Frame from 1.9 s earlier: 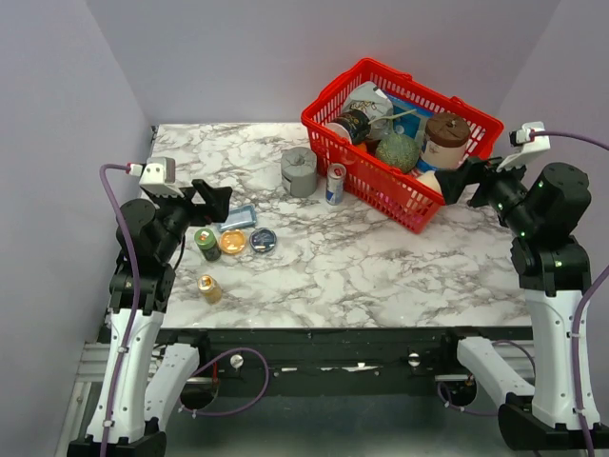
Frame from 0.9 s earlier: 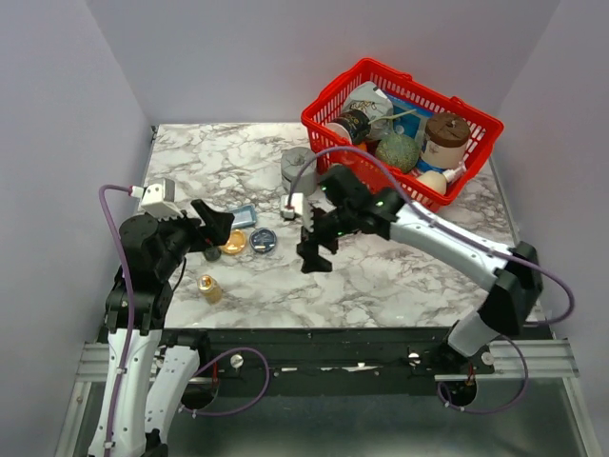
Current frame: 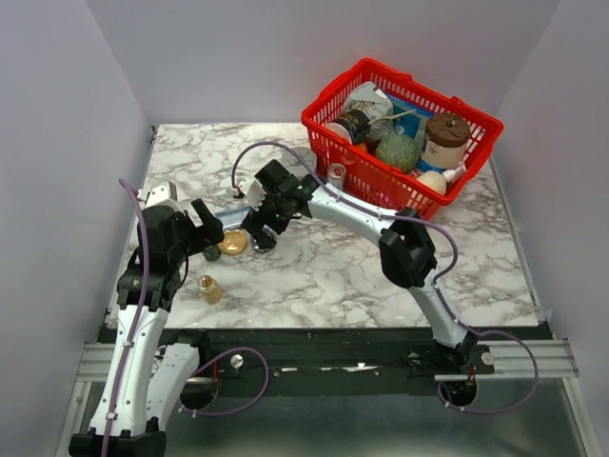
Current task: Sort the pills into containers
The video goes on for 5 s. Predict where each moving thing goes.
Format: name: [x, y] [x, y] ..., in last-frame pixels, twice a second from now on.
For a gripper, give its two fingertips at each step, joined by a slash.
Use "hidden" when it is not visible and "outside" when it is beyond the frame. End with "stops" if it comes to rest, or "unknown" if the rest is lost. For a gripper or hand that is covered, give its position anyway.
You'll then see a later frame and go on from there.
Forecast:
round blue pill container: [263, 241] [263, 241] [263, 241] [265, 240] [294, 203] [310, 209] [310, 212] stops
robot's left gripper: [188, 233]/[219, 221] [185, 232]/[217, 222] [184, 232]/[215, 222] [192, 230]/[224, 224] [238, 220]/[262, 233] [281, 219]/[301, 249] [291, 207]/[313, 234] [301, 205]/[323, 232] stops
robot's right gripper: [260, 248]/[273, 224] [258, 254]/[272, 230] [259, 255]/[274, 231] [261, 253]/[273, 234] [294, 214]/[307, 201] [306, 217]/[315, 217] [307, 220]/[313, 222] stops

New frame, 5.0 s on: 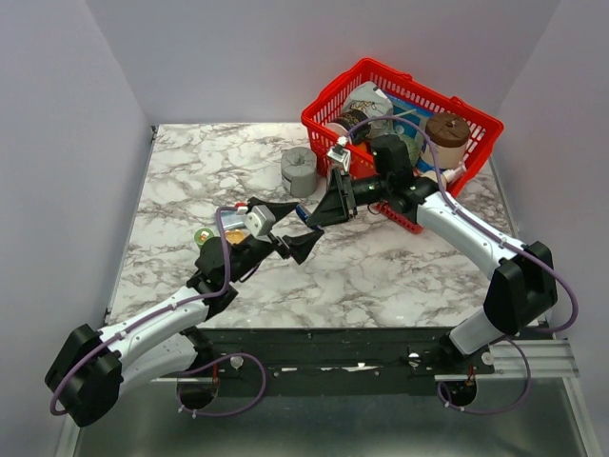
round blue pill container: [310, 216] [310, 216] [310, 217] [309, 223] [306, 229] [305, 235] stops
robot's left gripper: [299, 203]/[323, 228] [304, 206]/[323, 228] [304, 207]/[323, 230] [302, 213]/[320, 237] [298, 216]/[315, 239] [301, 223]/[314, 246] stops
robot's right gripper: [308, 222]/[312, 226] [308, 222]/[312, 225] [309, 223]/[313, 226] [308, 226]/[313, 227] [310, 227]/[313, 222] [320, 236]/[315, 216] [309, 248]/[305, 225] [307, 247]/[305, 226] stops

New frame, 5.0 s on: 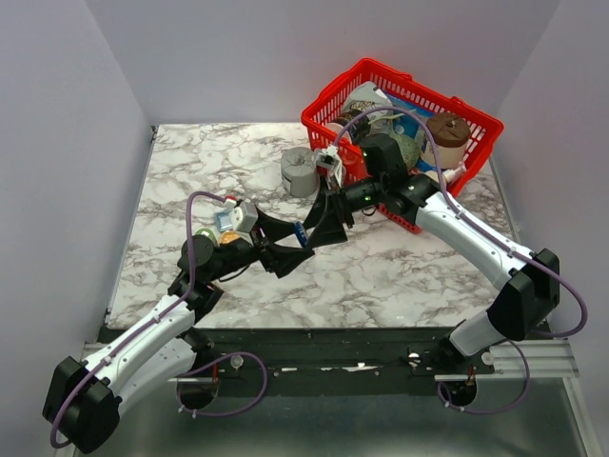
round blue pill container: [304, 234] [304, 235] [304, 237] [304, 238] [304, 239] [304, 237] [303, 234] [301, 234] [300, 234] [313, 225] [329, 214]
robot's left gripper: [304, 227]/[314, 249] [303, 228]/[314, 249] [303, 228]/[314, 250] [304, 228]/[314, 251] [304, 227]/[313, 251] [304, 226]/[314, 249] [302, 225]/[312, 248] [299, 223]/[310, 246] [296, 225]/[307, 247] [301, 233]/[302, 236] [293, 234]/[299, 244]
robot's right gripper: [306, 245]/[303, 227] [303, 244]/[304, 228] [307, 246]/[306, 230] [308, 246]/[306, 230] [311, 241]/[305, 220] [306, 244]/[304, 223] [305, 241]/[307, 220] [308, 235]/[311, 215] [320, 214]/[332, 196] [321, 221]/[324, 208] [326, 225]/[332, 208]

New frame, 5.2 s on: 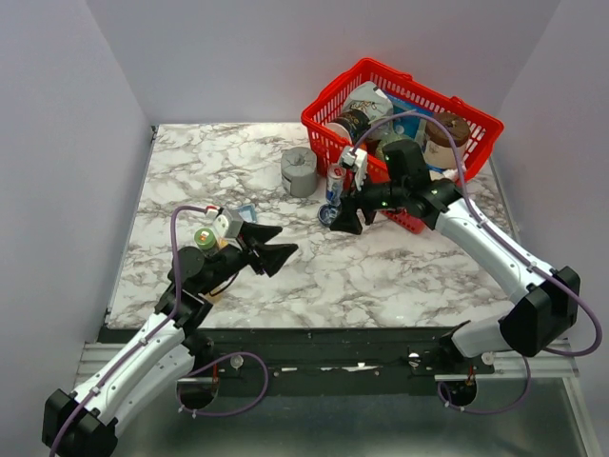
round blue pill container: [328, 215] [329, 216] [329, 218] [331, 234] [332, 255] [327, 261] stops
green-capped pill bottle: [207, 245] [207, 245] hidden hidden hidden hidden hidden [207, 245] [207, 244] [205, 243] [246, 242]
robot's left gripper: [282, 227]/[296, 242] [255, 228]/[281, 232] [243, 229]/[269, 232] [235, 228]/[263, 231] [240, 229]/[267, 236] [230, 226]/[260, 231] [192, 215]/[229, 212] [190, 247]/[222, 235] [189, 244]/[214, 231] [195, 243]/[211, 236] [234, 224]/[250, 224]
robot's right gripper: [330, 227]/[340, 208] [335, 228]/[356, 217] [336, 211]/[350, 207] [350, 213]/[351, 213] [338, 238]/[338, 238] [331, 247]/[337, 225] [288, 251]/[284, 217] [287, 271]/[284, 240] [291, 271]/[287, 241] [293, 268]/[290, 238] [303, 281]/[294, 249]

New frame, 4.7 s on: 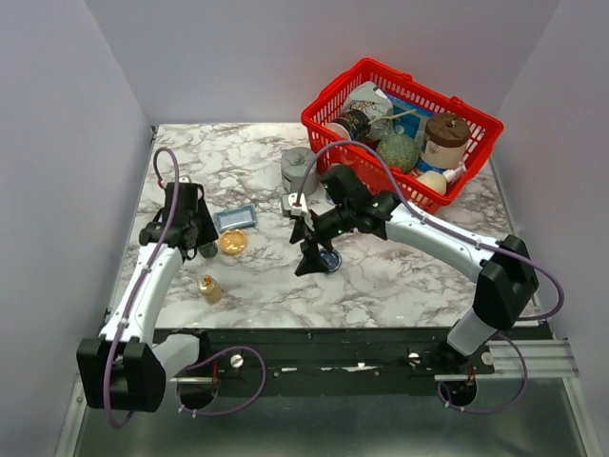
green-capped pill bottle: [205, 242] [275, 242] [296, 234] [299, 239] [301, 248] [302, 256] [302, 256] [298, 252] [293, 245] stops
robot's left gripper: [194, 239]/[211, 233] [268, 232]/[281, 235] [283, 225]/[294, 227] [284, 226]/[294, 228] [270, 217]/[285, 245] [291, 232]/[296, 263] [298, 245]/[302, 266] [294, 246]/[300, 261] [287, 237]/[295, 250] [281, 228]/[296, 250] [283, 234]/[296, 253]
robot's right gripper: [296, 274]/[291, 243] [301, 267]/[296, 233] [295, 257]/[294, 227] [294, 250]/[293, 233] [299, 267]/[293, 252] [302, 272]/[294, 257] [302, 272]/[294, 258] [303, 275]/[292, 256] [300, 271]/[291, 252] stops

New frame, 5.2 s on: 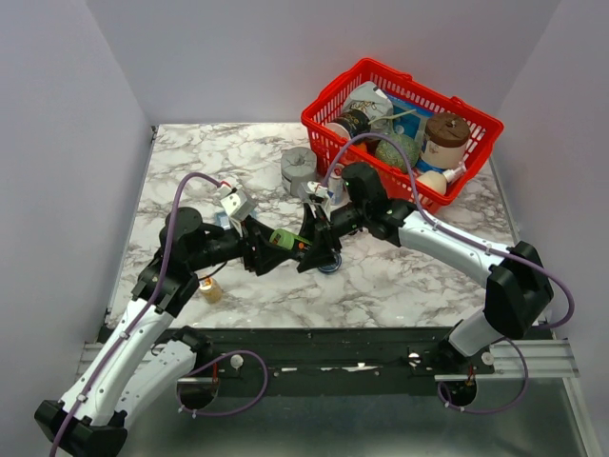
green-capped pill bottle: [292, 243] [292, 243] [292, 243] [292, 232] [295, 228] [299, 253] [301, 257] [302, 258] [300, 252] [298, 244] [297, 238]
robot's left gripper: [283, 235]/[294, 251] [282, 233]/[294, 251] [283, 236]/[291, 246] [274, 229]/[282, 219] [257, 223]/[275, 219] [273, 240]/[287, 274] [282, 238]/[292, 271] [287, 242]/[296, 270] [284, 239]/[292, 244] [279, 238]/[293, 218] [254, 236]/[276, 261]
robot's right gripper: [298, 268]/[291, 252] [298, 268]/[291, 252] [298, 268]/[292, 252] [293, 248]/[295, 231] [297, 244]/[300, 227] [308, 273]/[300, 256] [309, 276]/[300, 258] [309, 276]/[300, 259] [304, 266]/[299, 248] [301, 254]/[301, 235] [304, 264]/[300, 245]

